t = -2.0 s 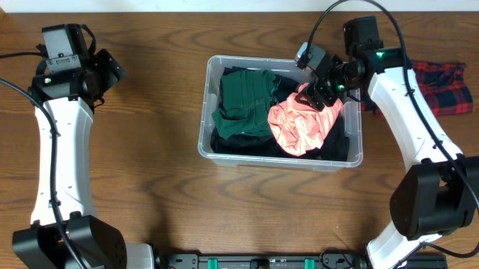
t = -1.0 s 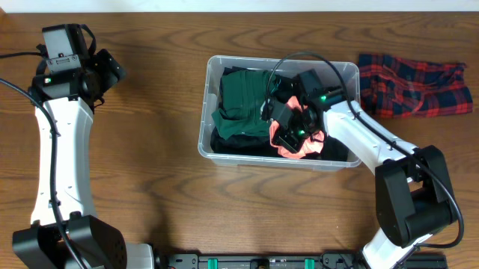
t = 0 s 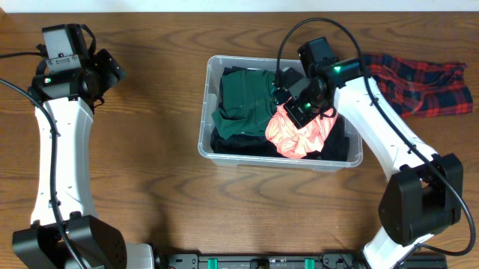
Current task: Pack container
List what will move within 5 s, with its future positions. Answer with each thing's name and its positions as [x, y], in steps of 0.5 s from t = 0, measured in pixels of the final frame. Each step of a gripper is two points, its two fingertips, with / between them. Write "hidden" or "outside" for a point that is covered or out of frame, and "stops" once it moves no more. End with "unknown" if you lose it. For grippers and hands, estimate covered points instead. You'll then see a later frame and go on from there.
robot's right gripper: [292, 116]/[292, 116] [296, 130]/[296, 130] [288, 100]/[288, 100] [255, 95]/[255, 95] [239, 120]/[239, 120] [247, 125]/[248, 124] [246, 129]/[248, 126] [238, 110]/[248, 99] [256, 84]/[261, 81] [261, 92]/[263, 91] [250, 75]/[254, 72]

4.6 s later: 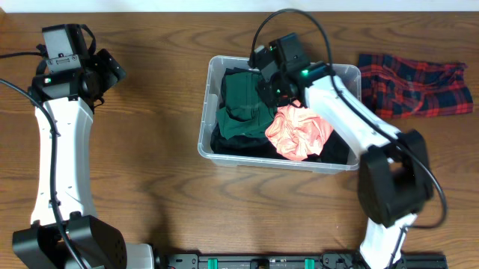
red and navy plaid garment: [414, 86] [414, 86] [414, 86] [414, 86] [414, 86] [414, 86] [414, 86] [414, 86] [414, 86] [409, 92] [403, 104]
robot's right gripper: [261, 88]/[264, 86] [242, 82]/[246, 79] [230, 116]/[233, 113] [241, 134]/[244, 131] [250, 136]/[250, 136] [286, 105]/[291, 100] [388, 60]/[400, 60] [450, 56]/[467, 64] [452, 63]/[475, 76] [431, 100]/[458, 116] [415, 121]/[444, 140]

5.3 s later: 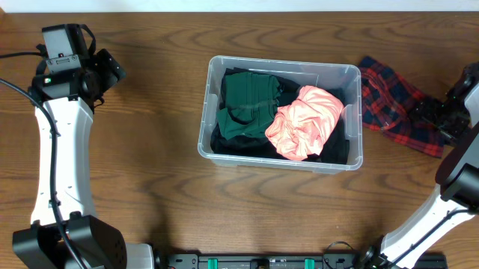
red and navy plaid garment: [400, 108] [399, 110] [399, 110] [399, 110] [399, 109] [398, 108] [396, 105] [426, 84] [421, 53] [356, 56] [288, 69]
robot's right gripper: [414, 122]/[443, 142] [412, 118]/[441, 137] [423, 119]/[452, 139] [417, 124]/[445, 143] [417, 123]/[437, 138] [417, 124]/[426, 132] [419, 125]/[420, 126] [456, 84]/[456, 84] [453, 56]/[454, 56] [382, 62]/[383, 62] [304, 71]/[305, 71]

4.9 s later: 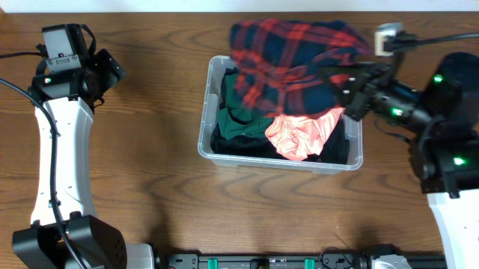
red and navy plaid garment: [295, 66] [262, 81] [260, 88] [260, 93] [260, 99] [264, 103] [268, 106] [271, 107] [273, 108] [275, 108] [278, 110]
robot's right gripper: [317, 67]/[318, 67] [278, 75]/[279, 75] [275, 81]/[276, 81] [281, 89]/[282, 89] [278, 91]/[279, 91] [288, 100]/[288, 101] [302, 108]/[303, 108] [312, 111]/[313, 111] [319, 110]/[320, 110] [309, 111]/[339, 109] [307, 99]/[345, 94]

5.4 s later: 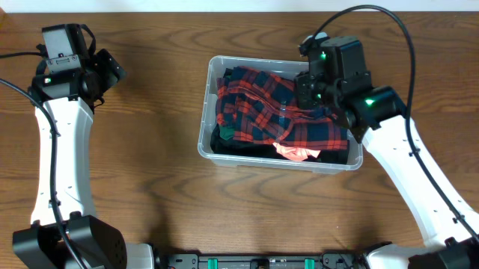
robot's right gripper: [297, 78]/[297, 78] [260, 110]/[260, 110] [261, 108]/[261, 108] [301, 91]/[301, 91] [316, 112]/[316, 112] [296, 86]/[326, 73] [296, 109]/[334, 94] [296, 90]/[336, 75] [299, 83]/[342, 61] [318, 135]/[359, 117] [332, 144]/[374, 133]

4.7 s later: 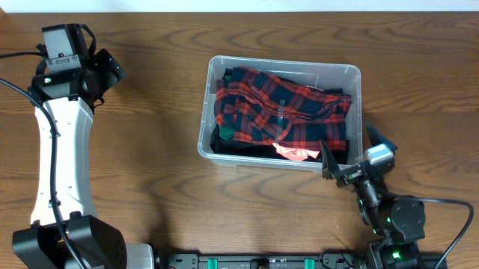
robot's left gripper: [75, 91]/[109, 67] [75, 91]/[109, 67] [75, 91]/[109, 67] [75, 91]/[109, 67] [75, 91]/[109, 67] [75, 91]/[109, 67] [80, 107]/[114, 84] [107, 157]/[138, 135] [123, 183]/[145, 157] [126, 189]/[146, 163] [123, 183]/[147, 161]
robot's right gripper: [324, 140]/[366, 126] [335, 146]/[376, 138] [343, 153]/[384, 147] [347, 152]/[389, 147] stops

